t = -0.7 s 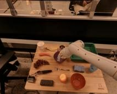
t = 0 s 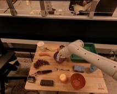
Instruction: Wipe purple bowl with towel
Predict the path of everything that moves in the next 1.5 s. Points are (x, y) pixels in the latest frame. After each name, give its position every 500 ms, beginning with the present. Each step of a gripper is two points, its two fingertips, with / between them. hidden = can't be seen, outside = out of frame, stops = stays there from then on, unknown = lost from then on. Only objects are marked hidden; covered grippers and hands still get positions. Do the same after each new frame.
small light blue towel: (59, 57) (61, 58) stops
robot's right gripper: (62, 59)/(56, 51) (63, 60)/(55, 50) (65, 59)/(57, 50) (74, 59)/(68, 49)

